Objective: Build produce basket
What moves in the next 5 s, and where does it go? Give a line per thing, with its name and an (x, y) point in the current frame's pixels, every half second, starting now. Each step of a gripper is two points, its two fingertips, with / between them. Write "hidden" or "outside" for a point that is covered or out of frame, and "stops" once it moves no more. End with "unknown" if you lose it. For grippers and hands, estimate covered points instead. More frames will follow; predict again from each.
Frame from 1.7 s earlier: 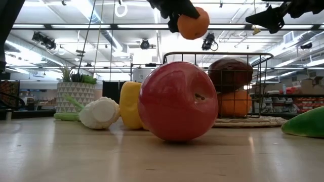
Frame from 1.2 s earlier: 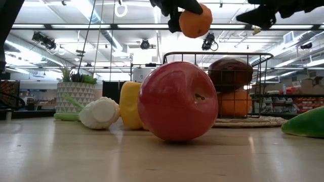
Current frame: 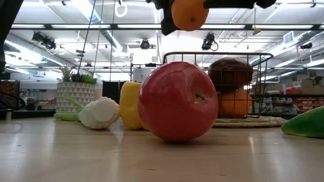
small orange: (190, 13) (194, 10) (195, 10) (196, 11) (204, 13) (213, 15) (221, 22) (218, 48) (216, 63) hidden hidden
robot's left gripper: (194, 29)/outside (199, 25)/outside (200, 25)/outside (201, 25)/outside (199, 28)/outside (192, 33)/(194, 3) (174, 41)/(174, 13) (168, 31)/(168, 4) (169, 34)/(169, 10) (169, 36)/(169, 12) (160, 43)/(154, 20)
robot's right gripper: (203, 7)/outside (192, 19)/(184, 8) (191, 18)/(184, 9) (190, 18)/(184, 9) (193, 22)/(188, 11) (205, 13)/(201, 3) (221, 8)/(214, 7) outside/(217, 6) (218, 16)/(218, 32) (225, 49)/(226, 59) (229, 41)/(229, 51)

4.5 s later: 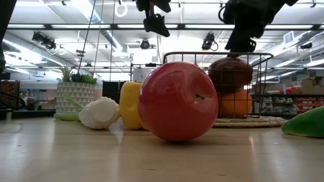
yellow bell pepper: (139, 106) (139, 106) (139, 106) (139, 106) (139, 106) (138, 106) (137, 106) (138, 106) (137, 99) (141, 62) (154, 18)
robot's left gripper: (169, 36)/(169, 12) (160, 43)/(154, 20) (146, 60)/(134, 41) (140, 66)/(130, 57) (149, 66)/(153, 46) (151, 69)/(153, 54) (148, 94)/(145, 94) (144, 105)/(139, 112) (141, 103)/(137, 108) (132, 70)/(125, 69) (153, 27)/(151, 17)
robot's right gripper: (225, 49)/(226, 59) (229, 41)/(229, 51) (236, 28)/(234, 38) (236, 24)/(235, 34) (234, 21)/(233, 31) (235, 14)/(233, 26) (236, 19)/(233, 29) (236, 19)/(233, 30) (240, 12)/(237, 24) (241, 15)/(238, 25) (239, 18)/(236, 28)

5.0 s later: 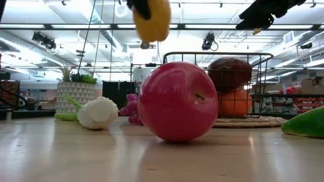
yellow bell pepper: (152, 18) (187, 16) (194, 28) (182, 17) (173, 3) (170, 1) (171, 3) (172, 8) (172, 10) (172, 12) (171, 15)
robot's left gripper: (152, 29)/(149, 20) (185, 21)/(187, 13) (196, 37)/(200, 32) (179, 24)/(180, 16) (173, 3)/outside (173, 4)/outside outside/(173, 6) outside/(172, 22) outside/(172, 22) (173, 1)/(172, 26) (169, 29)/(173, 29)
robot's right gripper: (239, 18)/(236, 28) (239, 12)/(234, 24) (248, 14)/(240, 27) (248, 16)/(242, 28) (243, 12)/(237, 24) (243, 12)/(236, 24) (242, 9)/(235, 22) (242, 9)/(235, 22) (243, 8)/(236, 21) (244, 10)/(236, 21) (234, 12)/(230, 20)

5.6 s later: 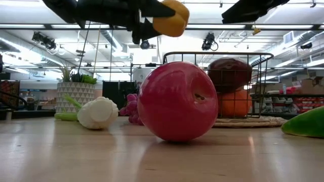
yellow bell pepper: (171, 18) (170, 10) (170, 2) (170, 0) (171, 4) (172, 13) (174, 22) (176, 32) (176, 32) (188, 29) (185, 50)
robot's left gripper: (170, 29)/(174, 13) (172, 23)/outside (174, 7)/outside (173, 8)/outside (172, 15)/outside (172, 32)/(176, 17) (174, 31)/(178, 22) (173, 40)/(176, 35) (173, 41)/(176, 35) (180, 35)/(186, 26) (184, 58)/(192, 56)
robot's right gripper: (222, 17)/(222, 22) (221, 12)/(220, 19) (221, 13)/(220, 21) (222, 12)/(220, 20) (222, 12)/(220, 20) (222, 14)/(220, 22) (218, 14)/(213, 24) (209, 21)/(204, 27) (209, 18)/(203, 23) (212, 19)/(209, 24) (220, 13)/(215, 20)

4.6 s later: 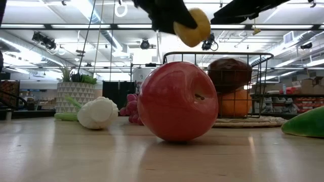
yellow bell pepper: (192, 28) (182, 57) (178, 73) hidden hidden hidden hidden hidden hidden hidden (175, 80)
glossy red apple: (178, 102) (178, 102) (178, 102) (178, 102) (178, 102) (178, 102) (178, 102) (178, 102) (164, 102) (150, 102) (136, 102)
robot's left gripper: (188, 36)/(195, 27) (180, 61)/(188, 60) (176, 73)/(185, 72) (174, 69)/(185, 68) (172, 47)/(180, 43) (174, 43)/(181, 30) (170, 36)/(168, 7) (176, 51)/(161, 17) (199, 53)/(176, 29) (197, 97)/(156, 105) (178, 114)/(138, 127)
robot's right gripper: (214, 16)/(211, 22) (221, 11)/(216, 18) (221, 11)/(216, 18) (221, 11)/(216, 19) (222, 12)/(217, 19) (222, 12)/(217, 20) (222, 10)/(217, 18) outside/(220, 6) outside outside outside

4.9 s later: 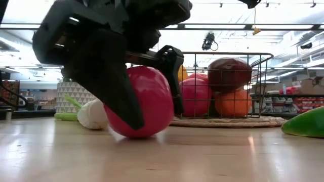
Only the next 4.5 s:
glossy red apple: (138, 102) (133, 101) (142, 72) (161, 25) (172, 7) (178, 0) hidden hidden hidden (163, 8)
robot's left gripper: (180, 114)/(139, 126) (176, 114)/(137, 128) (178, 86)/(146, 98) (191, 15)/(175, 32) outside/(184, 22) outside/(192, 10) outside/(194, 5) outside outside/(196, 5) outside/(176, 8)
robot's right gripper: outside outside outside outside outside outside/(225, 0) outside/(225, 2) outside/(225, 2) (231, 1)/(226, 11) (233, 5)/(227, 15)

